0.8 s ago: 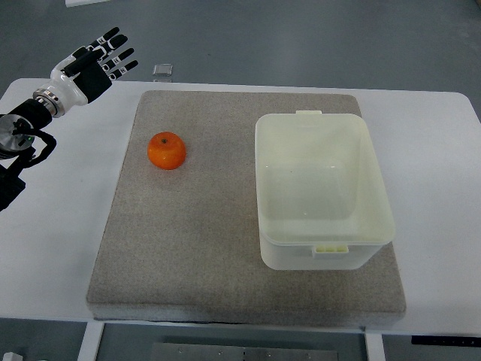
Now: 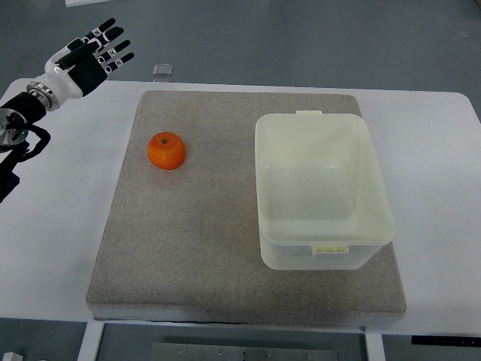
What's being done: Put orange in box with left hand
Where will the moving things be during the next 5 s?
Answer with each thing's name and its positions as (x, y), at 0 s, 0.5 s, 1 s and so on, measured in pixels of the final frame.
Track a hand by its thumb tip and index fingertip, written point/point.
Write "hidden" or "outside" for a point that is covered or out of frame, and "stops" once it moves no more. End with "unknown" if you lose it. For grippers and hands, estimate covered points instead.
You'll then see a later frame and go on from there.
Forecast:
orange fruit: (167, 150) (167, 150) (167, 150) (167, 150) (167, 150) (167, 150) (166, 152) (163, 151) (161, 116) (198, 92) (265, 114)
left robot hand: (98, 44)/(114, 20) (117, 62)/(111, 32) (120, 88)/(118, 39) (140, 127)/(154, 71) (152, 157)/(178, 107) (158, 179)/(193, 136) (153, 175)/(186, 138) (154, 171)/(181, 142) (152, 139)/(180, 106) (186, 118)/(221, 81) (248, 140)/(292, 105)

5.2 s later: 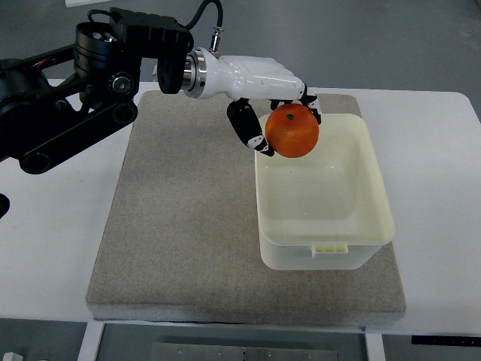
orange fruit: (292, 130) (304, 154) (309, 169) (293, 207) (285, 229) (292, 226) (298, 223) (304, 222) stops
left robot hand: (272, 154)/(320, 123) (285, 174)/(330, 147) (293, 181)/(339, 153) (291, 186)/(348, 149) (274, 170)/(328, 128) (238, 126)/(265, 85) (201, 82)/(202, 41) (140, 52)/(145, 14) (116, 56)/(135, 28) (113, 62)/(135, 38) (123, 65)/(146, 40)

